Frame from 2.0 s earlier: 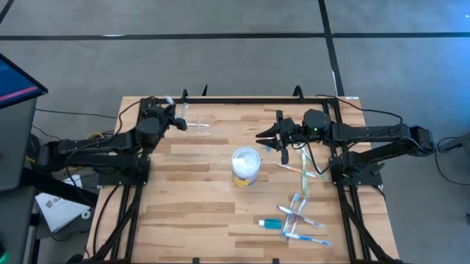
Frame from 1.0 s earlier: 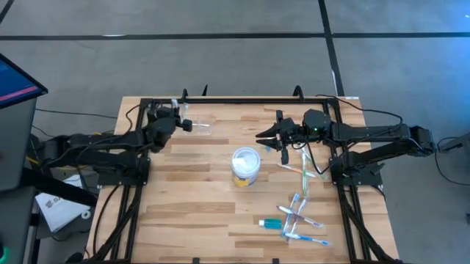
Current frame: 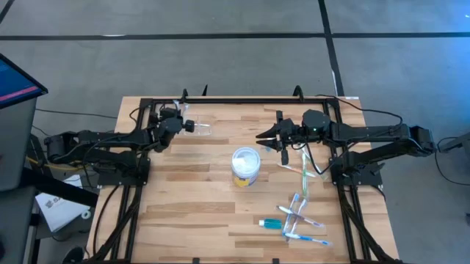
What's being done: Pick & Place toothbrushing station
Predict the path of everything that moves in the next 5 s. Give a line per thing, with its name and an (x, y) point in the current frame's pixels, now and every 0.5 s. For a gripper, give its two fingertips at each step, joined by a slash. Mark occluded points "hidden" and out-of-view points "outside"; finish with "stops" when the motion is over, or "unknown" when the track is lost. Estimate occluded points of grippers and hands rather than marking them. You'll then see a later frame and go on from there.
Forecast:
robot's left gripper: (178, 110)/(179, 110) (178, 111)/(179, 111) (175, 110)/(182, 111) (173, 106)/(179, 108) (186, 118)/(191, 121) (193, 131)/(197, 135) (195, 136)/(199, 140) stops
robot's right gripper: (256, 142)/(255, 138) (256, 142)/(255, 138) (256, 142)/(255, 138) (256, 143)/(256, 139) (258, 140)/(259, 137) (265, 136)/(266, 133) (276, 150)/(277, 147) (283, 159)/(284, 156) (283, 163)/(284, 160) (283, 163)/(283, 160) (281, 167)/(283, 162)

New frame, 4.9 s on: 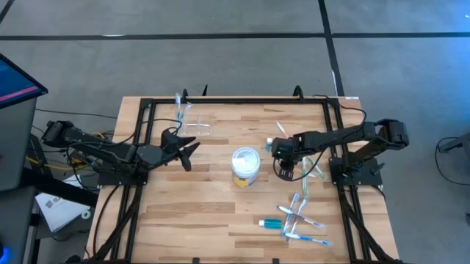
orange and white toothbrush: (297, 170) (297, 170) (297, 170) (295, 166) (288, 157) (275, 146) (266, 136) (259, 131) (241, 134) (229, 137) (227, 137)
robot's left gripper: (196, 138)/(199, 142) (196, 138)/(199, 142) (196, 138)/(199, 142) (196, 138)/(199, 142) (196, 138)/(199, 142) (196, 137)/(199, 142) (200, 135)/(203, 141) (213, 133)/(215, 139) (224, 129)/(226, 136) (226, 132)/(228, 139) (227, 133)/(228, 137)
robot's right gripper: (282, 166)/(283, 162) (280, 167)/(282, 160) (281, 168)/(282, 163) (280, 165)/(280, 164) (274, 158)/(274, 158) (266, 144)/(267, 143) (261, 130)/(261, 130) (255, 124)/(255, 124) (236, 125)/(236, 125) (222, 131)/(222, 130) (222, 131)/(222, 131)

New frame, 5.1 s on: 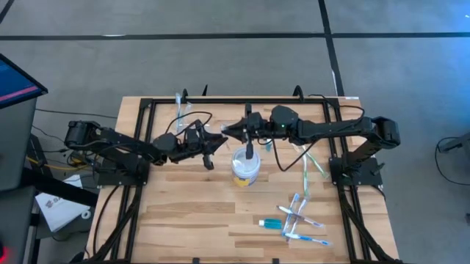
orange and white toothbrush: (226, 137) (225, 136) (209, 128) (189, 121) (179, 115) (176, 110) (175, 108) (177, 110) (180, 112) stops
robot's left gripper: (227, 135)/(227, 136) (226, 133)/(226, 134) (211, 125)/(212, 125) (189, 120)/(189, 120) (179, 112)/(179, 112) (176, 108)/(177, 108) (175, 106)/(175, 106) (177, 109)/(178, 110) (179, 113)/(179, 113) (180, 115)/(181, 116) (181, 116)/(183, 117)

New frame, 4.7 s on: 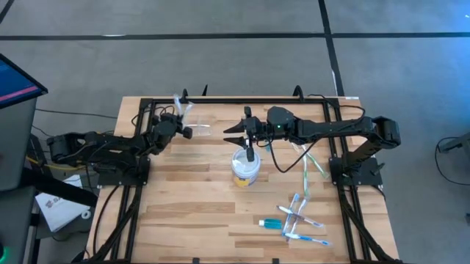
robot's left gripper: (181, 116)/(182, 117) (180, 114)/(183, 115) (187, 115)/(190, 117) (199, 136)/(201, 138) (200, 140)/(201, 143) stops
robot's right gripper: (223, 139)/(223, 133) (223, 139)/(223, 133) (225, 137)/(225, 131) (230, 128)/(231, 123) (242, 121)/(244, 116) (253, 126)/(254, 123) (274, 133)/(276, 130) (293, 148)/(295, 145) (299, 162)/(302, 160) (301, 166)/(306, 162) (302, 167)/(308, 163)

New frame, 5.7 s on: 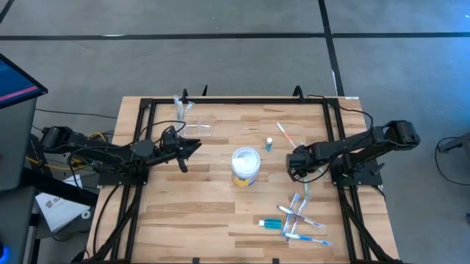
green and white toothbrush: (305, 175) (305, 172) (303, 170) (294, 158) (276, 137) (258, 122) (230, 129) (218, 132) stops
robot's left gripper: (200, 141)/(202, 143) (200, 141)/(202, 143) (200, 141)/(202, 143) (200, 141)/(202, 143) (200, 140)/(201, 143) (198, 137)/(198, 140) (202, 136)/(203, 139) (209, 136)/(210, 140) (211, 136)/(212, 141) (220, 135)/(221, 142) (220, 136)/(221, 139)
robot's right gripper: (301, 171)/(307, 168) (302, 169)/(303, 168) (298, 165)/(299, 165) (286, 150)/(286, 150) (273, 129)/(273, 129) (252, 117)/(252, 116) (226, 121)/(226, 121) (214, 128)/(214, 127) (212, 130)/(212, 130) stops

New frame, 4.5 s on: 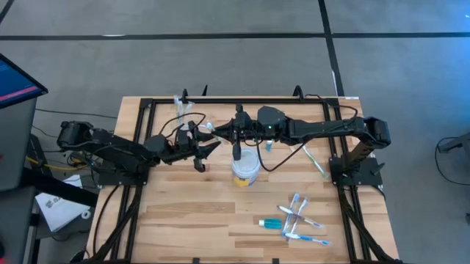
green and white toothbrush: (217, 134) (217, 134) (216, 135) (207, 130) (191, 118) (182, 112) (176, 108) (174, 112) stops
robot's left gripper: (220, 135)/(221, 142) (220, 136)/(221, 139) (221, 137)/(221, 137) (210, 129)/(210, 130) (192, 118)/(193, 119) (181, 112)/(181, 112) (176, 111)/(177, 111) (173, 116)/(174, 116) stops

